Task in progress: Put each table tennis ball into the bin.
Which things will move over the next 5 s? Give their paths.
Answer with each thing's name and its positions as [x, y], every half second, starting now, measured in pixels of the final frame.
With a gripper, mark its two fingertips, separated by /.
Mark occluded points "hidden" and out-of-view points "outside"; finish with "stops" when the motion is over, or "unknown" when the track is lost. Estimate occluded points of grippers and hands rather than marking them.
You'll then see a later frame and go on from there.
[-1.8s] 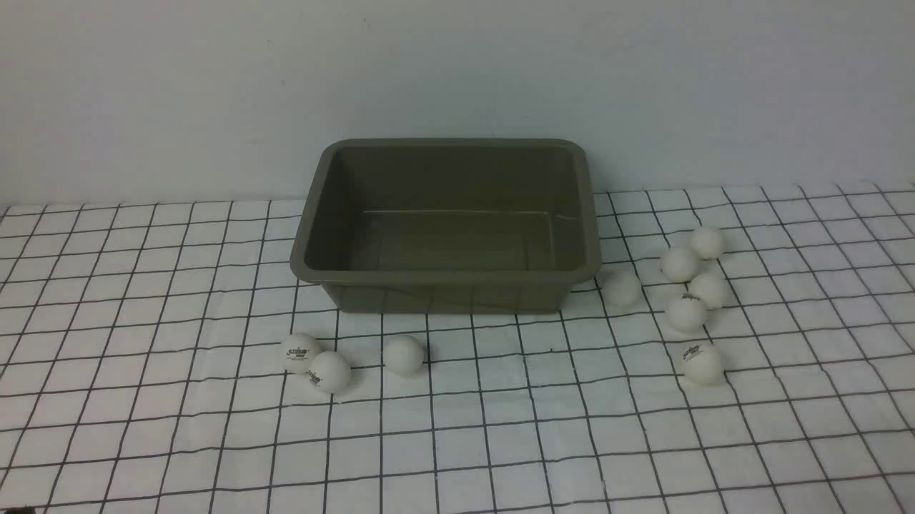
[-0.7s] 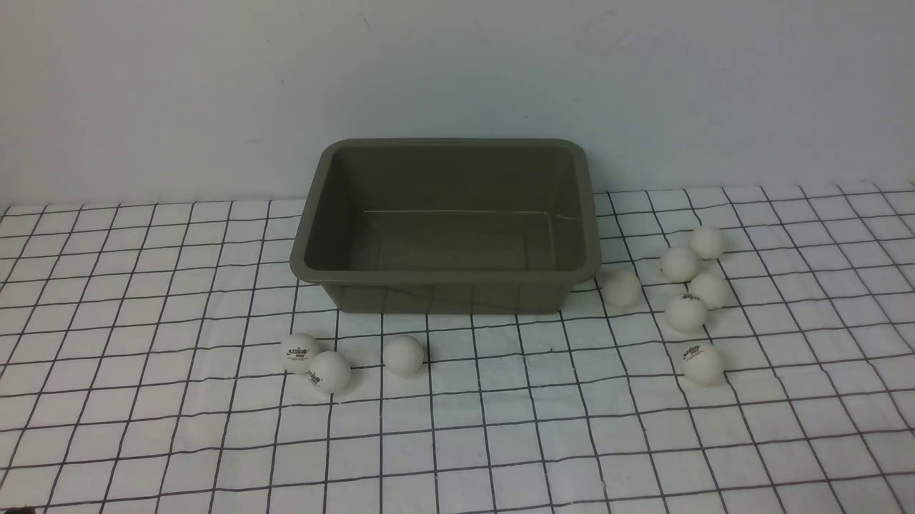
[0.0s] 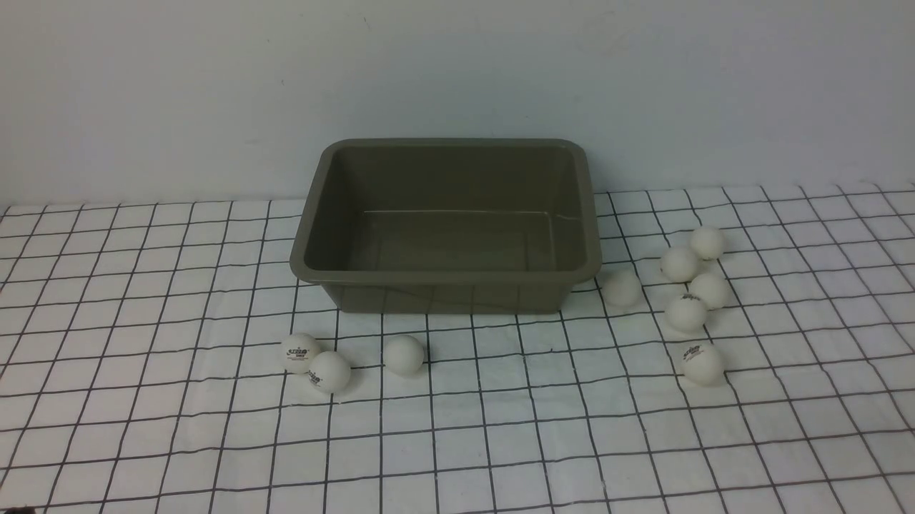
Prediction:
robot's right gripper: outside outside outside outside [898, 264]/outside outside outside outside outside [911, 286]/outside [757, 308]/[792, 302]

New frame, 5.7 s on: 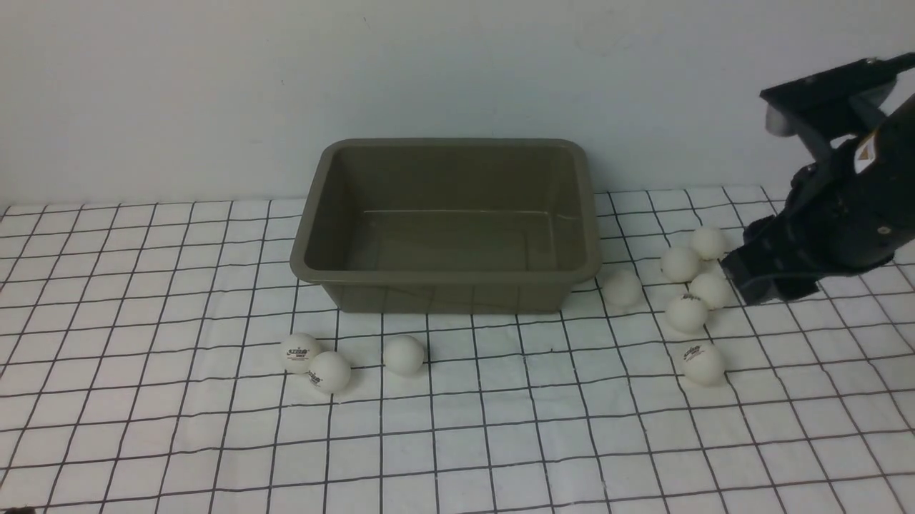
white table tennis ball: [702, 363] [702, 363] [702, 363] [702, 363] [703, 364] [703, 358] [674, 307] [566, 203] [520, 244] [481, 250] [447, 232]
robot's right gripper: [752, 288]/[792, 273] [689, 320]/[733, 302] [679, 349]/[722, 330] [683, 363]/[725, 343] [678, 372]/[719, 353] [681, 376]/[715, 360] [653, 304]/[688, 292] [526, 208]/[557, 195] [500, 233]/[534, 214] [586, 141]/[628, 122] [699, 166]/[743, 162]

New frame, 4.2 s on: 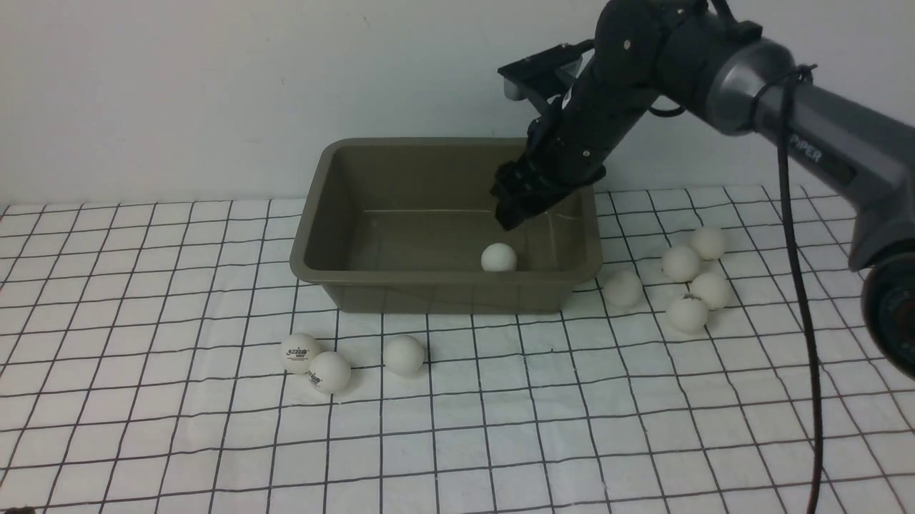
white table tennis ball: [499, 260] [465, 242] [431, 224] [417, 214] [425, 215] [433, 215] [441, 216] [444, 216] [441, 216] [434, 215] [426, 215]
white table tennis ball: [708, 243] [708, 243] [708, 243] [700, 225] [684, 188] [668, 151] [592, 159] [515, 224] [507, 253] [492, 238] [473, 229]
robot's right gripper: [506, 211]/[542, 191] [693, 121]/[739, 111] [689, 199]/[731, 195] [682, 239]/[723, 236] [686, 244]/[719, 241] [677, 185]/[707, 183] [541, 145]/[569, 141] [491, 223]/[517, 213] [492, 215]/[527, 201] [660, 160]/[703, 151] [663, 236]/[704, 229]

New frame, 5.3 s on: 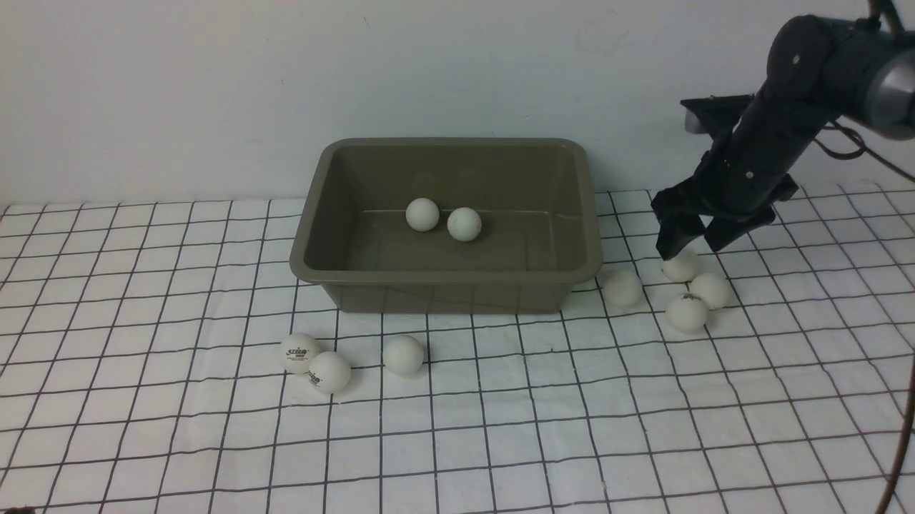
white table tennis ball: [463, 224] [461, 237] [462, 249] [462, 255] [461, 257] [461, 258] [449, 257] stops
white table tennis ball: [681, 264] [681, 264] [682, 265] [629, 206] [535, 170] [503, 245] [497, 250] [500, 239] [500, 242] [497, 249] [496, 252]
white table tennis ball: [708, 290] [708, 290] [708, 290] [708, 290] [708, 290] [708, 290] [708, 290] [708, 290] [708, 290] [709, 290] [711, 271]
robot's right gripper: [662, 250]/[703, 243] [659, 268]/[698, 261] [659, 276]/[689, 270] [641, 179]/[671, 175] [494, 197]/[522, 187] [492, 222]/[525, 208] [630, 96]/[674, 85] [694, 244]/[737, 238] [697, 265]/[740, 260] [693, 272]/[735, 267] [692, 298]/[726, 294]

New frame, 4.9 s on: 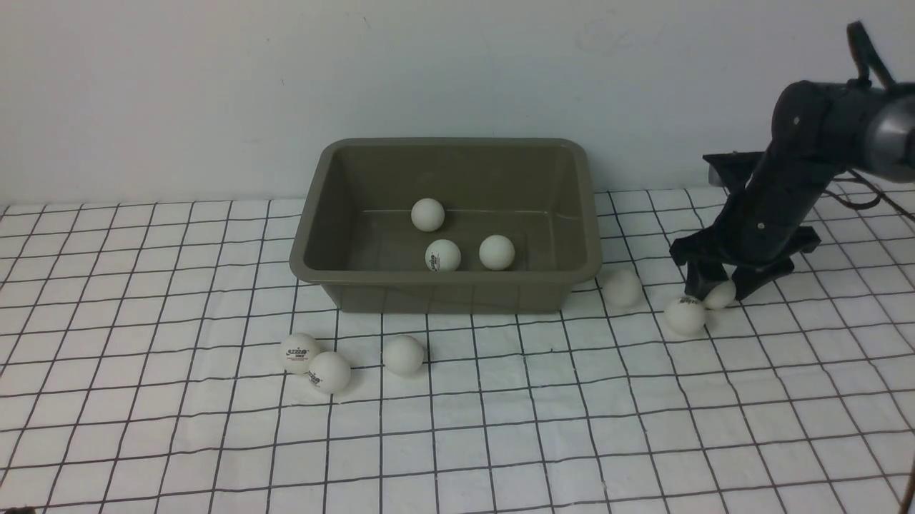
white table tennis ball: [496, 253] [493, 250] [492, 246] [491, 245] [485, 241] [474, 238] [463, 236] stops
white table tennis ball: [716, 291] [688, 188] [520, 201] [514, 267] [509, 258] [503, 248] [497, 239] stops
white table tennis ball: [685, 314] [683, 313] [683, 313] [683, 313] [683, 313] [683, 313] [683, 313] [683, 313] [686, 282] [589, 203] [525, 197]
robot's right gripper: [690, 299]/[729, 294] [667, 210]/[699, 208] [502, 197]/[530, 184] [490, 245]/[523, 224] [589, 111]/[633, 95] [695, 244]/[739, 234] [676, 287]/[718, 276] [665, 316]/[705, 305] [666, 294]/[697, 285] [571, 134]/[602, 126] [495, 247]/[521, 230]

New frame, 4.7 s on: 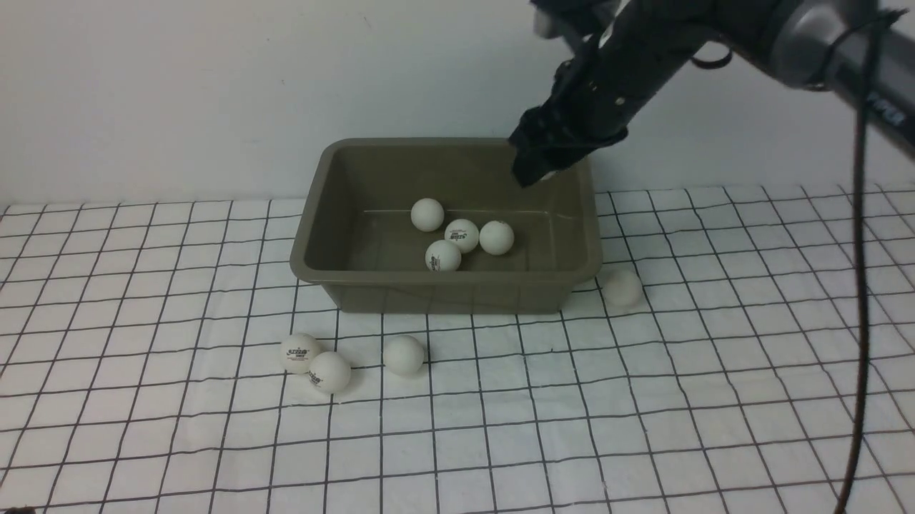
white table tennis ball: [540, 167] [514, 217] [487, 268] [472, 281] [476, 281] [486, 281] [492, 281] [489, 281] stops
white table tennis ball: [622, 288] [622, 288] [622, 288] [622, 288] [622, 288] [622, 288] [622, 288] [622, 288] [586, 262] [526, 218] [477, 192]
robot's right gripper: [528, 166]/[558, 153] [495, 260]/[523, 241] [608, 122]/[655, 97] [664, 234]/[700, 211] [639, 275]/[660, 247] [624, 288]/[642, 258] [615, 279]/[633, 248] [612, 302]/[630, 272] [614, 303]/[629, 283] [578, 129]/[600, 109] [471, 219]/[492, 196]

